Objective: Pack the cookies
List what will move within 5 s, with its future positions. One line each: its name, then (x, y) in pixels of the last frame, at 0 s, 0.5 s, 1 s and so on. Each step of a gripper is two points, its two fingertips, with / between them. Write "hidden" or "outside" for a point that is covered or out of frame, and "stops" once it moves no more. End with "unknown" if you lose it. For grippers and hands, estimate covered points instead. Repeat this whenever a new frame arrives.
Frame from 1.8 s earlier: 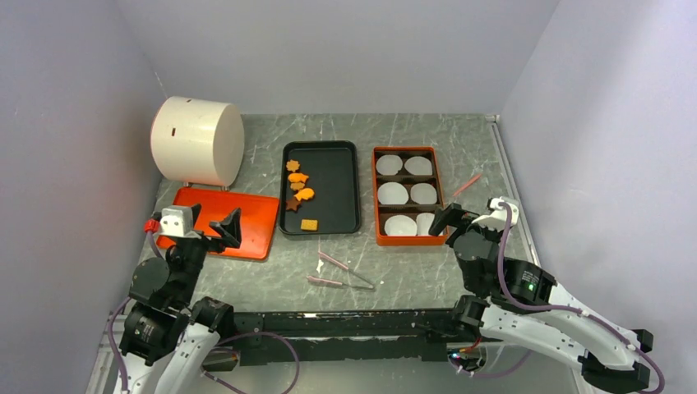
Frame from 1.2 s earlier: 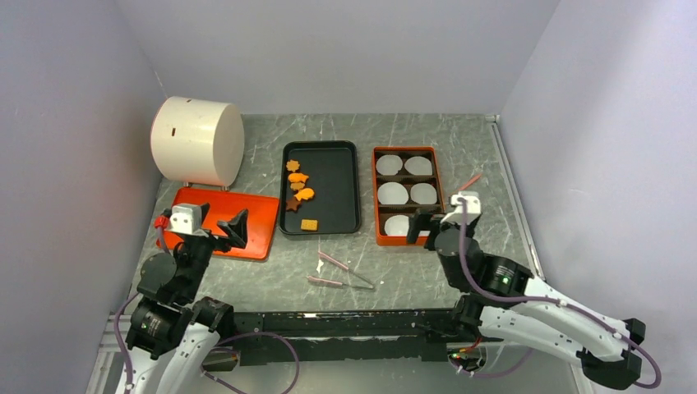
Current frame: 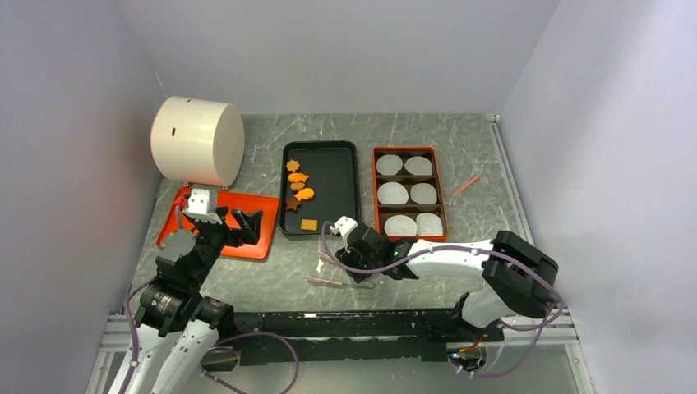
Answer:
pink-tipped metal tongs: (339, 274) (336, 264) (333, 254) (329, 249) (324, 249) (323, 249) (323, 251) (321, 253) (320, 251) stops
robot's left gripper: (229, 206)/(261, 210) (260, 224)/(285, 223) (277, 241)/(296, 236) (292, 244)/(306, 237) (313, 246)/(324, 242) (309, 237)/(317, 233) (313, 236)/(316, 234) stops
robot's right gripper: (348, 272)/(357, 262) (347, 267)/(348, 266) (344, 254)/(346, 253) (342, 249)/(343, 249) (334, 249)/(335, 249) (334, 250)/(335, 250) (333, 250)/(335, 250) (325, 248)/(342, 241) (320, 262)/(341, 249) (316, 263)/(332, 251) (320, 261)/(328, 255)

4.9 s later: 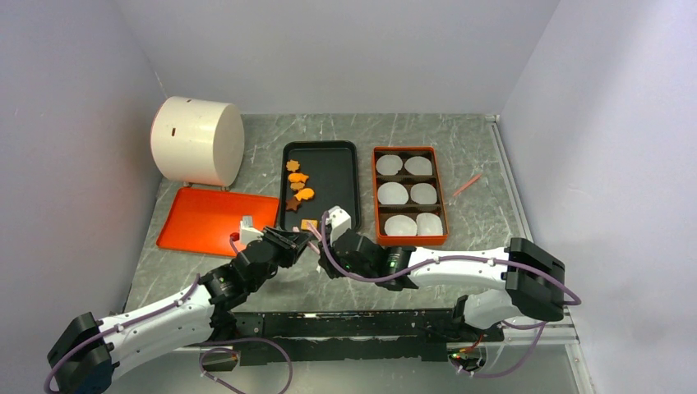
pink-tipped metal tongs: (321, 247) (326, 240) (332, 232) (341, 216) (337, 207) (329, 206) (327, 205) (328, 203) (346, 192) (383, 179) (416, 172)
orange fish-shaped cookie: (305, 195) (305, 195) (305, 195) (305, 195) (305, 195) (305, 195) (305, 194) (308, 195) (324, 180) (368, 162) (409, 152)
robot's left gripper: (309, 237)/(311, 233) (301, 240)/(306, 228) (274, 216)/(298, 202) (246, 172)/(279, 165) (230, 178)/(264, 175) (225, 183)/(259, 180) (223, 183)/(258, 180) (223, 183)/(258, 180) (227, 184)/(261, 183) stops
robot's right gripper: (320, 261)/(329, 254) (325, 260)/(332, 254) (335, 249)/(342, 243) (344, 226)/(352, 221) (340, 219)/(347, 212) (337, 220)/(344, 210) (331, 214)/(336, 207) (335, 215)/(340, 209) (346, 206)/(352, 200) (383, 185)/(391, 182) (416, 179)/(425, 178)

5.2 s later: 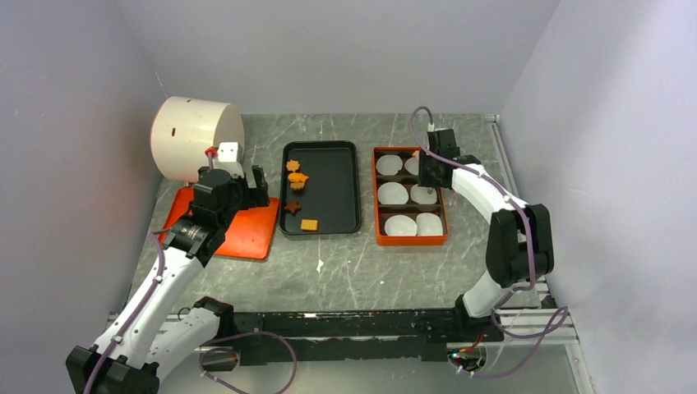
pink-tipped metal tongs: (424, 173) (420, 177) (420, 178) (421, 177) (421, 169) (391, 174) (343, 201) (313, 216) (307, 216) (308, 215) (315, 212)
orange fish-shaped cookie: (419, 155) (418, 166) (418, 169) (418, 169) (418, 169) hidden (418, 169) stops
robot's left gripper: (232, 184)/(266, 184) (233, 185)/(266, 185) (233, 186)/(266, 185) (233, 186)/(266, 185) (233, 186)/(266, 185) (233, 186)/(267, 185) (232, 186)/(266, 186) (216, 188)/(251, 184) stops
robot's right gripper: (421, 182)/(429, 183) (419, 186)/(427, 186) (420, 188)/(428, 188) (419, 187)/(430, 187) (419, 179)/(430, 179) (386, 186)/(396, 183) (346, 214)/(354, 208) (319, 229)/(326, 221) (314, 229)/(322, 221) (317, 229)/(322, 223) (323, 226)/(328, 221)

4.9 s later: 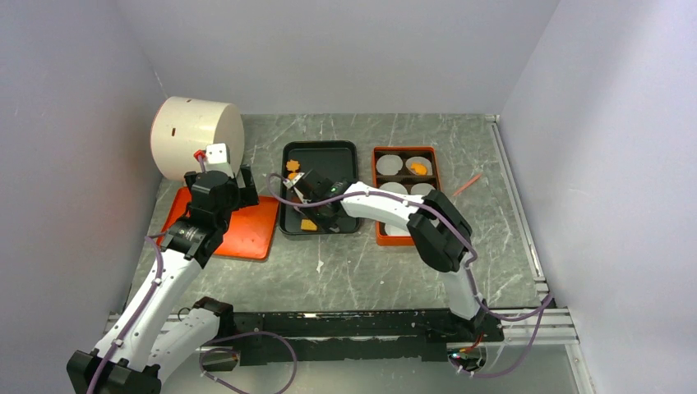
pink-tipped metal tongs: (313, 213) (331, 199) (372, 175) (389, 176) (397, 179) (397, 181) (396, 181) (392, 175) (364, 191) (347, 214) (337, 224)
brown star cookie: (297, 201) (316, 182) (361, 153) (380, 158) (389, 166) (389, 169) (388, 169) (388, 169) hidden (388, 169) (388, 169)
robot's right gripper: (322, 227)/(327, 221) (332, 218)/(338, 212) (378, 189)/(385, 185) (399, 185)/(406, 182) (400, 193)/(407, 190) (400, 194)/(407, 191) (398, 194)/(407, 191) (396, 185)/(404, 183) (365, 205)/(371, 201) (351, 229)/(357, 223) (346, 240)/(351, 234)

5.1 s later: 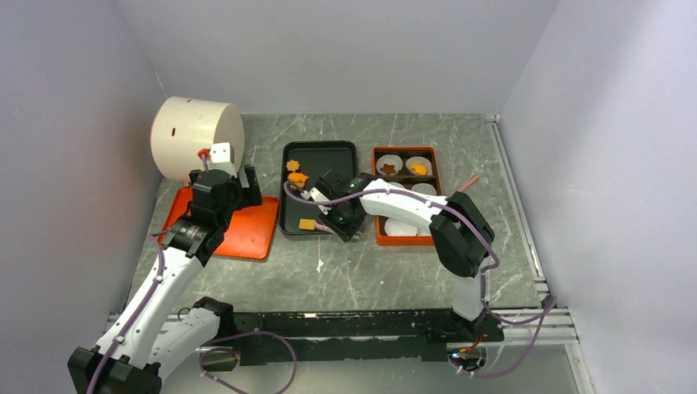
pink-tipped metal tongs: (335, 225) (324, 224) (319, 222) (311, 223) (306, 226) (303, 226) (303, 225) (313, 218) (345, 207) (393, 200) (419, 201)
yellow rectangular biscuit: (307, 224) (297, 218) (295, 217) (295, 216) (294, 216) hidden hidden hidden hidden (378, 176) hidden
robot's right gripper: (345, 241)/(350, 235) (334, 237)/(338, 230) (328, 235)/(334, 226) (318, 237)/(327, 228) (313, 240)/(323, 232) (312, 243)/(322, 235) (320, 240)/(327, 235) (324, 233)/(331, 227) (352, 222)/(359, 217) (404, 209)/(414, 207) (422, 214)/(431, 214)

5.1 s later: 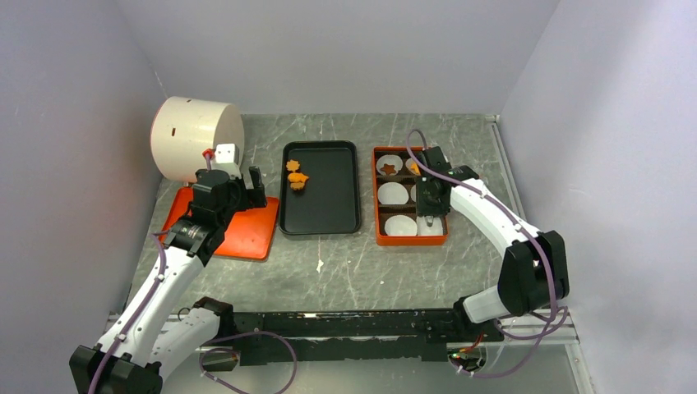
pink-tipped metal tongs: (424, 201) (423, 207) (423, 207) (423, 205) (416, 200) (377, 197) (338, 203) (320, 201) (310, 201) stops
robot's right gripper: (422, 215)/(432, 215) (425, 221)/(434, 221) (425, 221)/(434, 221) (424, 220)/(436, 220) (419, 216)/(431, 216) (377, 208)/(386, 205) (338, 216)/(347, 211) (321, 215)/(330, 209) stops

